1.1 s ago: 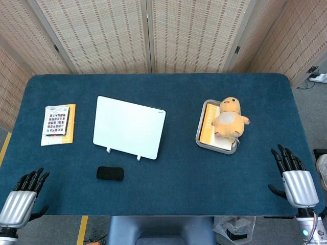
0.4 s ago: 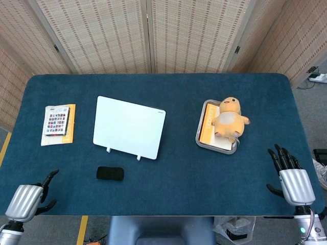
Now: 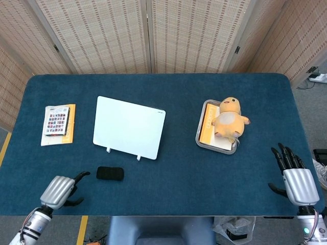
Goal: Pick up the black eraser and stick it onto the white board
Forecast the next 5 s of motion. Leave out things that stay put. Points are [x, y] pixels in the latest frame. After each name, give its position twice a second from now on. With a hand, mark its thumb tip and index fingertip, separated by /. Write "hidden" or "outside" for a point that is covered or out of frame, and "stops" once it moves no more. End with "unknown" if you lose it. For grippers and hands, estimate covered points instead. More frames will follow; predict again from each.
black eraser: [110, 174] [110, 174] [110, 174] [110, 173] [107, 167] [101, 152] [115, 144] [128, 138] [131, 134] [132, 134] [133, 134]
left robot hand: [83, 199]/[90, 173] [108, 189]/[112, 165] [112, 184]/[116, 164] [110, 182]/[112, 164] [107, 175]/[107, 159] [101, 160]/[98, 144] [114, 152]/[112, 136] [126, 146]/[127, 132] [129, 142]/[131, 128] [131, 141]/[132, 127] [131, 141]/[135, 123]
right robot hand: [269, 184]/[272, 148] [271, 184]/[275, 149] [271, 185]/[275, 149] [271, 185]/[274, 149] [271, 185]/[274, 149] [270, 185]/[273, 149] [271, 183]/[276, 147] [273, 182]/[279, 145] [275, 180]/[281, 144] [276, 179]/[282, 142] [276, 179]/[283, 142]

